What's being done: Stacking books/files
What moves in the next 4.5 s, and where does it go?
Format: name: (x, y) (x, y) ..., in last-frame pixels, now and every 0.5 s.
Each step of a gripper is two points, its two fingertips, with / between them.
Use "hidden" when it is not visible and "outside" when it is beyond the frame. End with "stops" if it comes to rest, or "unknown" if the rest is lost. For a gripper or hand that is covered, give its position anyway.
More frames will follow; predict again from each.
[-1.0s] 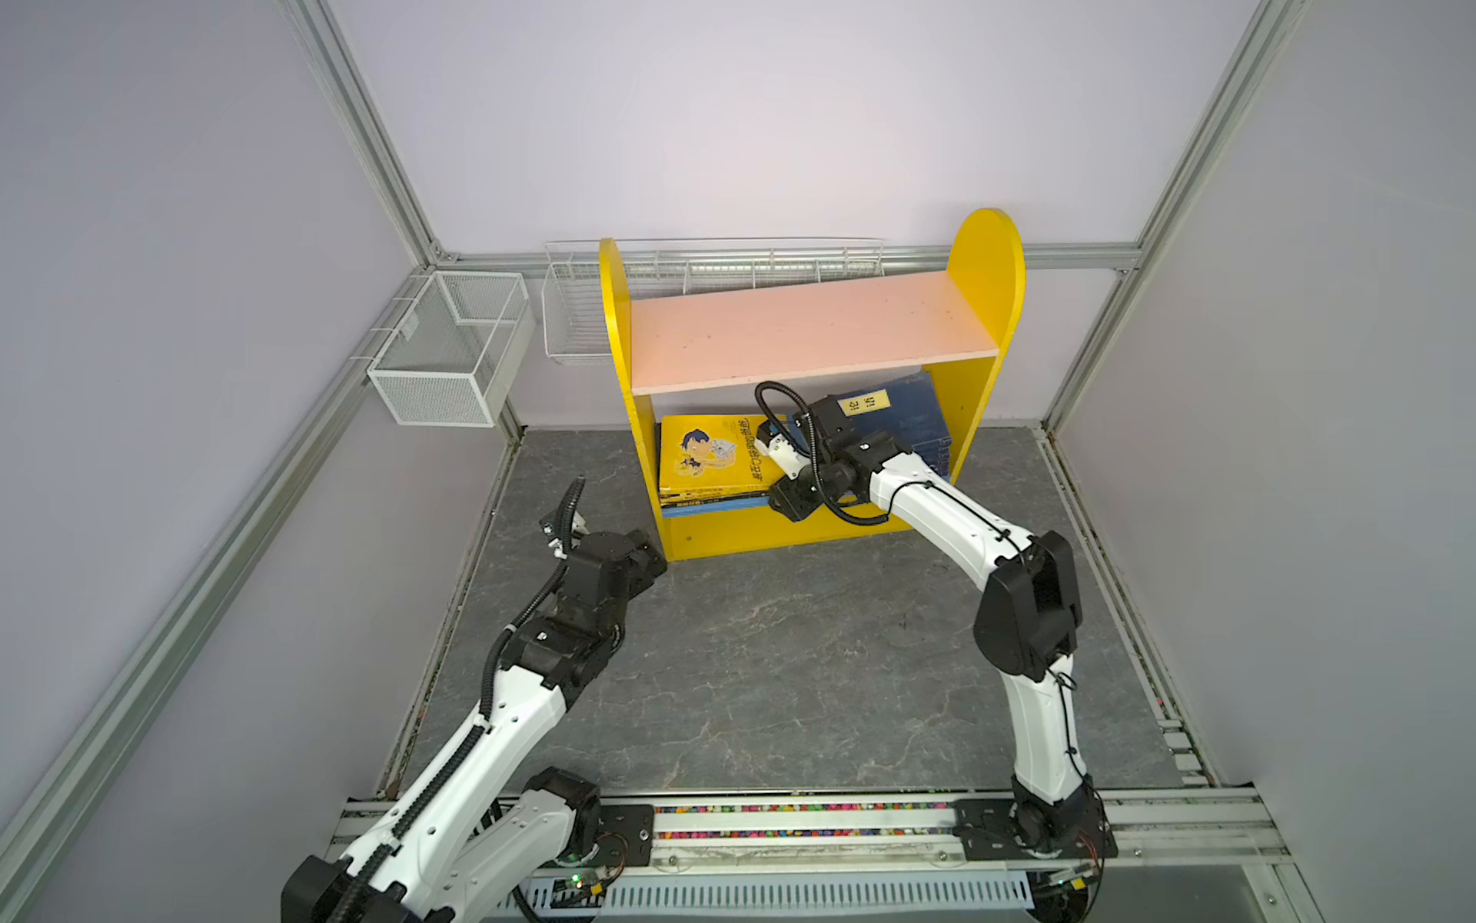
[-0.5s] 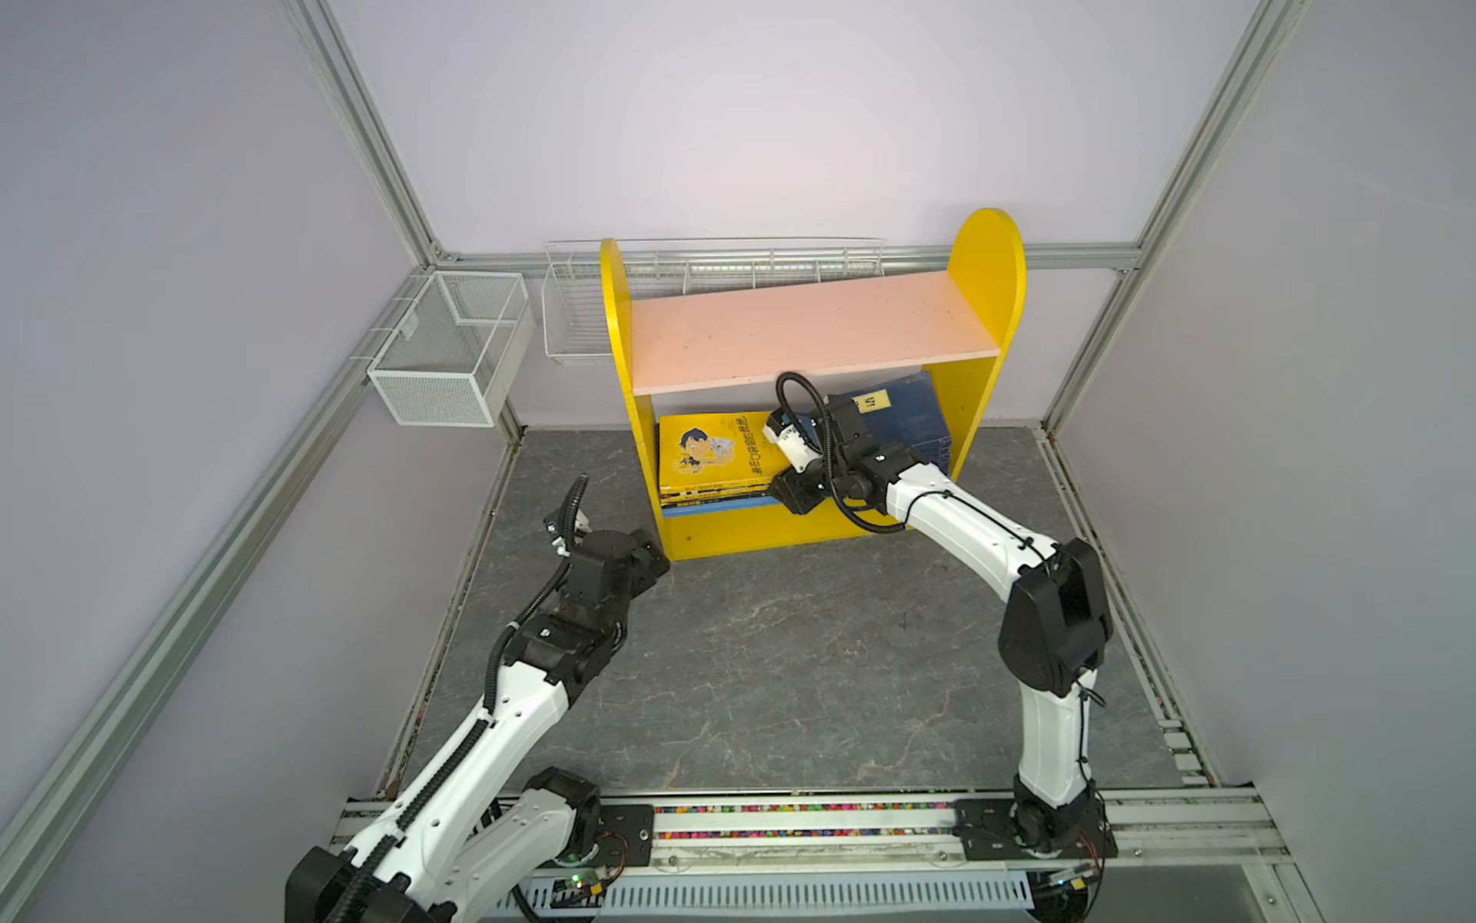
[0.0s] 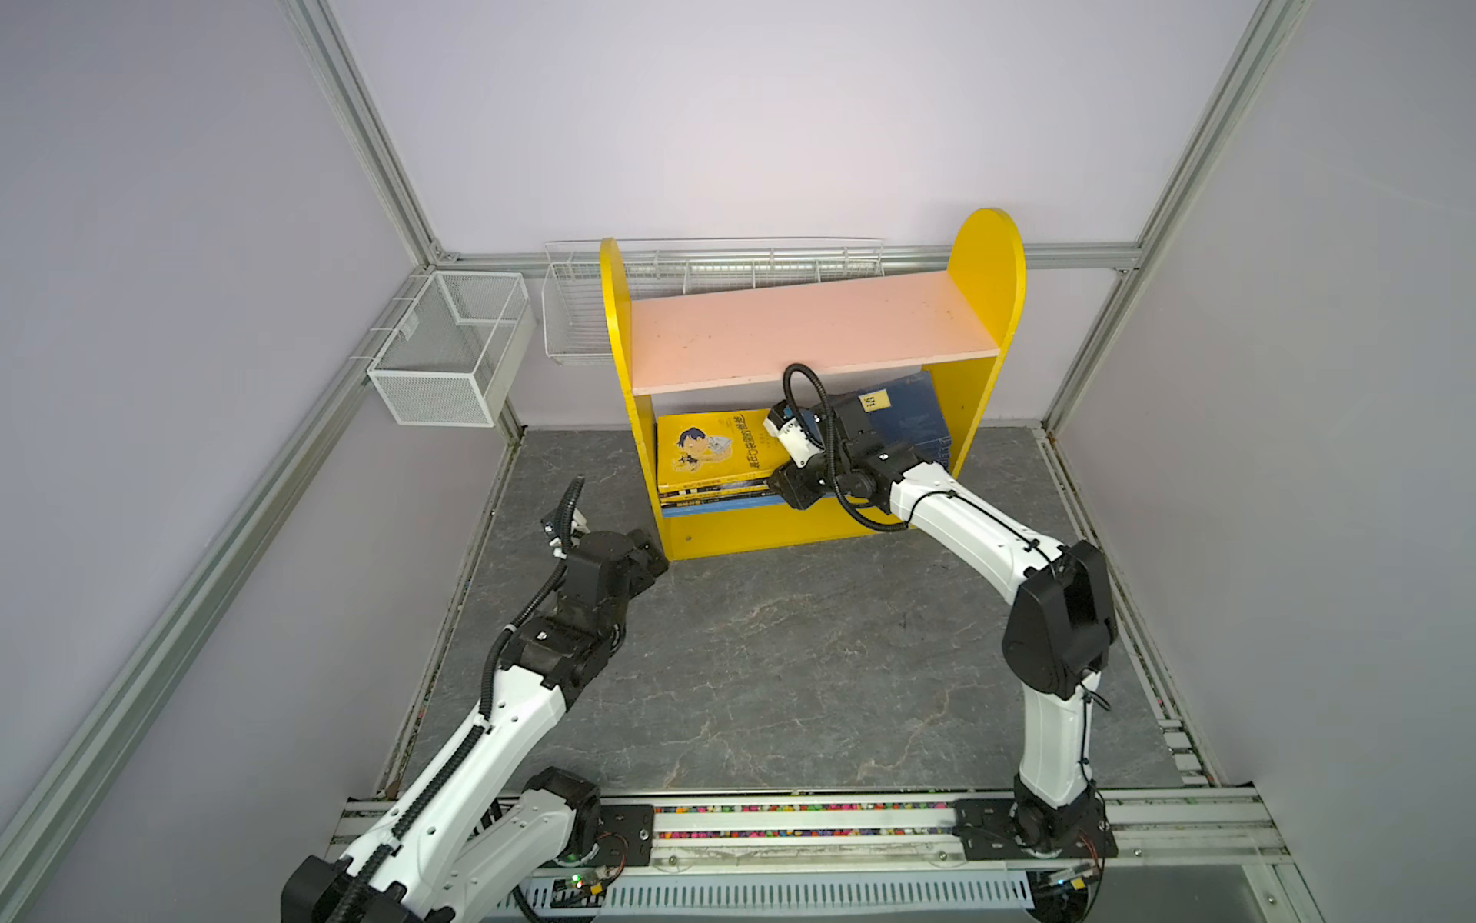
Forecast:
robot's left gripper: (594, 568)/(645, 533) (593, 567)/(645, 533) (595, 560)/(648, 525) (594, 563)/(646, 528) (593, 563)/(646, 528) (593, 563)/(646, 528) (563, 570)/(617, 531) (512, 585)/(567, 552) (532, 572)/(588, 551) (541, 557)/(599, 538)
robot's right gripper: (769, 483)/(789, 469) (767, 486)/(788, 472) (770, 492)/(793, 479) (773, 487)/(796, 476) (774, 489)/(794, 478) (771, 486)/(790, 475) (808, 512)/(832, 500) (981, 551)/(1032, 556) (978, 554)/(1031, 559) (966, 547)/(1016, 549)

